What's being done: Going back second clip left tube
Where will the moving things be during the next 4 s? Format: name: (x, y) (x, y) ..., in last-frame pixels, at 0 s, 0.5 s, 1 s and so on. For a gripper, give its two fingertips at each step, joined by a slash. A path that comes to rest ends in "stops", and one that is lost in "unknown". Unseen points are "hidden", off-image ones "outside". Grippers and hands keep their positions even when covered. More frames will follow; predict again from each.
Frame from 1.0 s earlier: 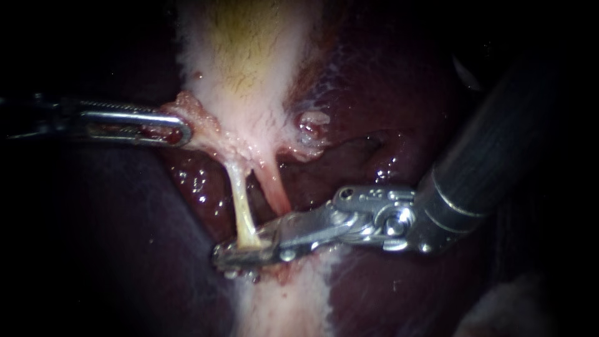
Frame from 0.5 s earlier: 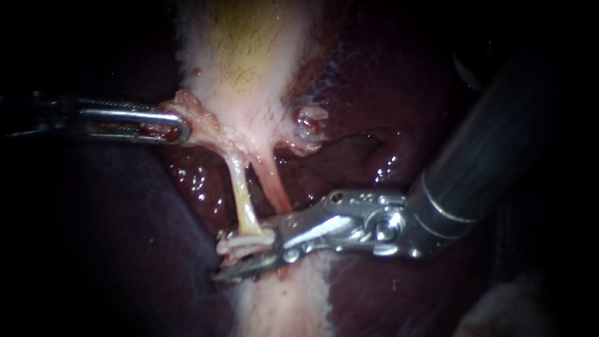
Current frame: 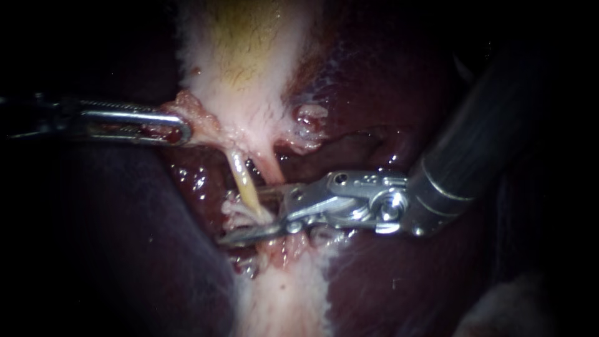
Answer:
white surgical clip: (247, 213) (262, 212) (257, 217) (252, 220) (254, 217) (256, 216) (258, 217) stops
white surgical clip: (248, 223) (261, 222) (258, 228) (254, 231) (255, 230) (257, 229) (259, 230) stops
yellowish tube (cystic duct): (247, 190) (260, 192) (255, 193) (249, 193) (250, 192) (252, 192) (256, 192) (260, 193) (262, 193)
left gripper: (190, 126)/(186, 139) (190, 128)/(186, 141) (190, 128)/(186, 141) (190, 128)/(186, 141) (191, 128)/(187, 141) (194, 128)/(190, 141) (203, 129)/(199, 141) (211, 129)/(207, 141) (216, 129)/(212, 141)
right gripper: (219, 242)/(228, 196) (245, 242)/(249, 191) (235, 251)/(239, 199) (228, 252)/(235, 200) (238, 238)/(250, 186) (261, 228)/(273, 174) (302, 224)/(309, 168) (344, 219)/(344, 161) (369, 216)/(365, 157)

